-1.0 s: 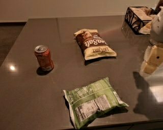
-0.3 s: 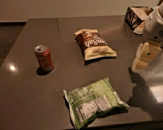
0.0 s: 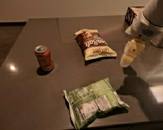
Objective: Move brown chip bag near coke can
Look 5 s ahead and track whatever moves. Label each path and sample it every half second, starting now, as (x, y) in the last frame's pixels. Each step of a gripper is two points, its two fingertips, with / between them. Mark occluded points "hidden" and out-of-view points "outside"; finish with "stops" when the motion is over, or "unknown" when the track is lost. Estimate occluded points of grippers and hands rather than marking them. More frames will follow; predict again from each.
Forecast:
brown chip bag: (93, 45) (93, 45) (93, 45) (93, 45) (93, 45) (90, 46) (84, 47) (75, 49) (69, 54) (68, 54) (68, 56)
robot gripper: (123, 66)/(124, 58) (110, 59)/(113, 52) (100, 54)/(105, 47) (92, 52)/(99, 45) (89, 53)/(96, 45) (88, 50)/(92, 47) (84, 47)/(87, 46) (77, 49)/(80, 47) (70, 53)/(73, 51) (69, 52)/(72, 51) (66, 55)/(72, 51)

